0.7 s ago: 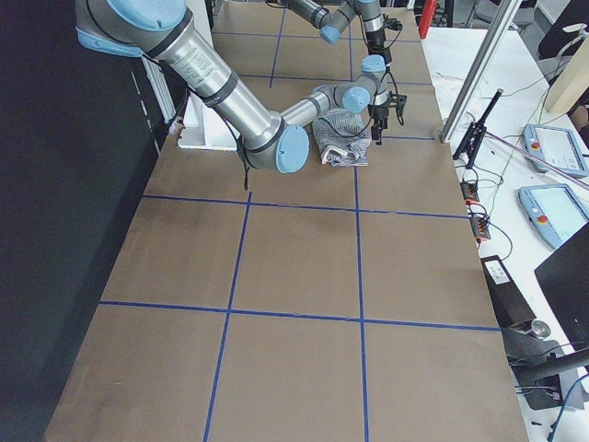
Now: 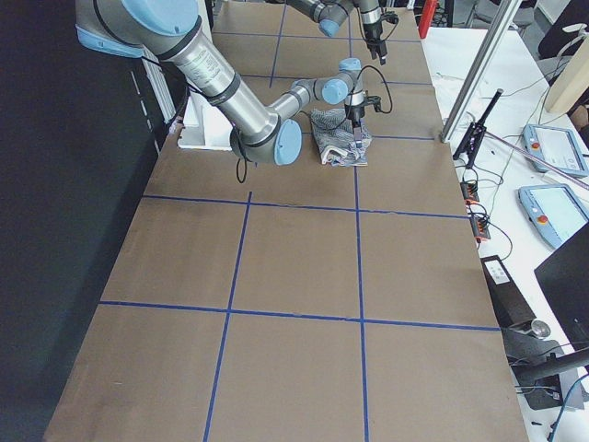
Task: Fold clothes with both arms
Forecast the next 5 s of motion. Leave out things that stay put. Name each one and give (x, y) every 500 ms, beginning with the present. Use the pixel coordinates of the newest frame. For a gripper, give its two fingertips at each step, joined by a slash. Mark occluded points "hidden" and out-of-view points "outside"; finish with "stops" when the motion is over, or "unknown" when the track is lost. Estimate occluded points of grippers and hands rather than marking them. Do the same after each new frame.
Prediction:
robot's left gripper: (374, 61)/(382, 66) (373, 61)/(381, 67) (373, 62)/(380, 67) (374, 54)/(380, 59) (376, 18)/(376, 26) outside outside outside outside outside outside
robot's right gripper: (358, 137)/(359, 147) (357, 147)/(361, 156) (374, 160)/(380, 168) (392, 166)/(401, 177) (391, 193)/(402, 213) (356, 237)/(366, 263) (320, 272)/(326, 303) (311, 275)/(315, 308) (310, 276)/(315, 309) (309, 275)/(313, 308) (305, 278)/(308, 311)

